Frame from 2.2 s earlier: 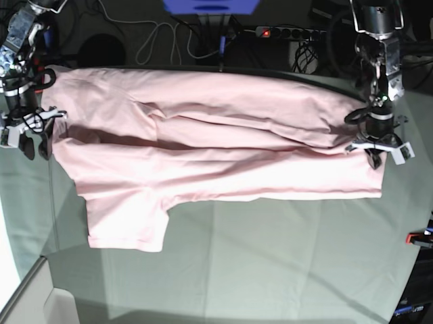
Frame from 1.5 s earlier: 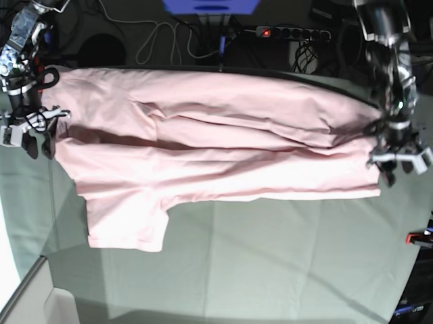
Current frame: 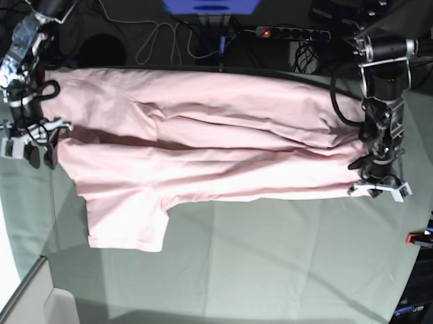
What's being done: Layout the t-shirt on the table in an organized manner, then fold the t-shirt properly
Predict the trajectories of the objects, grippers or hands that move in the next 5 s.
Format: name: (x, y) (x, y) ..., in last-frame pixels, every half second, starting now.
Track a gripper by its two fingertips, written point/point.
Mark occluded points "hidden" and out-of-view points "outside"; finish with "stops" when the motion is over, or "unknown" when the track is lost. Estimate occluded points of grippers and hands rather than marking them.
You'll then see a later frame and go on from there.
pink t-shirt: (201, 144) (201, 145) (202, 145) (202, 147) (204, 152) (208, 160) (210, 162) (209, 158) (208, 153) (207, 143) (205, 136)
robot's left gripper: (374, 193)/(373, 193) (382, 199)/(381, 200) (382, 199)/(381, 200) (382, 199)/(381, 200) (384, 213)/(383, 214) (381, 252)/(380, 253) (379, 257)/(378, 258) (363, 270)/(362, 270) (363, 250)/(362, 251) (385, 212)/(384, 213) (382, 180)/(381, 181)
robot's right gripper: (54, 164)/(40, 164) (73, 184)/(55, 185) (93, 194)/(75, 194) (96, 187)/(95, 188) (80, 217)/(79, 217) (69, 231)/(68, 231) (49, 239)/(48, 239) (50, 216)/(49, 216) (46, 191)/(45, 191) (50, 160)/(49, 160) (51, 128)/(50, 128)

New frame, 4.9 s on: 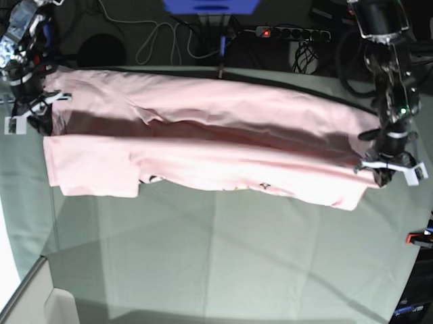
robot's left gripper: (382, 183)/(381, 184) (387, 164)/(386, 165) (368, 148)/(368, 148) (372, 137)/(359, 143) (392, 137)/(379, 145) (395, 137)/(376, 148) stops
robot's right gripper: (48, 132)/(47, 132) (56, 112)/(55, 111) (63, 100)/(62, 100) (62, 96)/(56, 96) (28, 115)/(14, 110) (64, 173)/(46, 172) (69, 180)/(52, 180) (63, 170)/(62, 170) (57, 176)/(56, 177) (60, 168)/(59, 168) (51, 140)/(50, 140)

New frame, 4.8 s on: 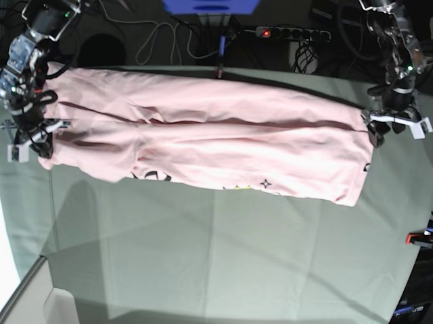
robot's left gripper: (394, 132)/(376, 144) (395, 135)/(376, 146) (395, 134)/(376, 145) (395, 134)/(376, 146) (395, 135)/(376, 147) (395, 138)/(376, 149) (394, 137)/(376, 149) (396, 138)/(377, 150) (398, 150)/(379, 162) (394, 157)/(370, 173) (371, 156)/(347, 169)
robot's right gripper: (49, 153)/(48, 153) (52, 144)/(48, 144) (55, 172)/(38, 170) (101, 182)/(81, 186) (121, 164)/(103, 169) (112, 169)/(111, 170) (99, 172)/(97, 173) (79, 146)/(77, 146) (97, 106)/(96, 106) (100, 92)/(85, 92) (100, 92)/(84, 93)

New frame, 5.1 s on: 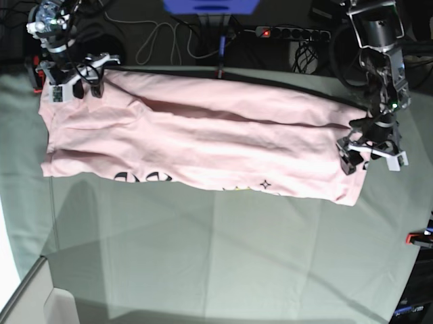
pink t-shirt: (204, 134) (204, 134) (200, 134) (170, 132) (166, 130) (160, 129) stops
robot's left gripper: (371, 156)/(347, 169) (360, 158)/(358, 159) (353, 173)/(350, 174) (245, 171)/(242, 170) (203, 154)/(200, 153) (180, 154)/(176, 153) (173, 160)/(160, 156) (212, 175)/(198, 171) (177, 119)/(166, 111) (178, 156)/(166, 147) (321, 181)/(309, 182)
robot's right gripper: (100, 92)/(83, 93) (99, 93)/(83, 93) (97, 98)/(81, 99) (98, 101)/(82, 101) (98, 104)/(82, 105) (97, 105)/(81, 106) (97, 105)/(81, 105) (97, 105)/(81, 105) (98, 105)/(82, 106) (73, 112)/(58, 110) (72, 127)/(48, 124)

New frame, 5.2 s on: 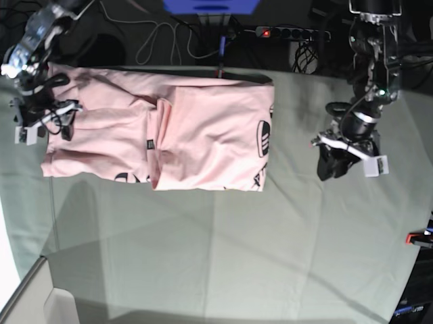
pink t-shirt: (159, 129) (159, 129) (159, 129) (166, 130) (176, 132) (187, 134) (204, 136) (207, 135) stops
robot's left gripper: (334, 174)/(322, 176) (340, 170)/(329, 172) (340, 171)/(328, 173) (341, 171)/(329, 174) (351, 170)/(340, 173) (364, 157)/(353, 160) (385, 151)/(375, 154) (384, 147)/(374, 151) (383, 158)/(373, 161) (378, 167)/(368, 171) (379, 169)/(368, 173)
robot's right gripper: (68, 135)/(45, 132) (77, 127)/(56, 124) (73, 127)/(70, 126) (65, 137)/(63, 136) (105, 150)/(102, 150) (201, 168)/(198, 170) (235, 161)/(233, 163) (247, 151)/(237, 162) (212, 187)/(184, 207) (198, 151)/(170, 169) (197, 143)/(180, 154)

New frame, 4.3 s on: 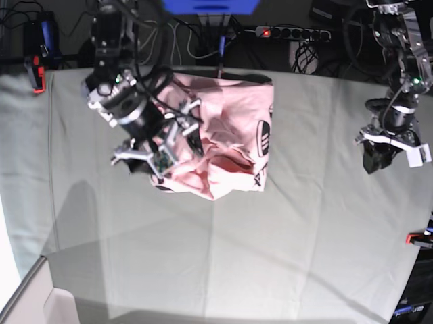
robot's left gripper: (379, 165)/(368, 169) (379, 170)/(368, 174) (379, 168)/(369, 172) (380, 168)/(369, 172) (374, 169)/(362, 172) (272, 181)/(240, 172) (251, 170)/(217, 157) (250, 176)/(223, 165) (250, 193)/(248, 192) (280, 202)/(271, 201) (320, 209)/(295, 213)
robot's right gripper: (197, 156)/(170, 173) (201, 144)/(175, 161) (211, 128)/(208, 130) (248, 77)/(246, 79) (255, 62)/(239, 87) (234, 81)/(215, 106) (212, 92)/(191, 114) (208, 92)/(188, 114) (197, 96)/(175, 118) stops

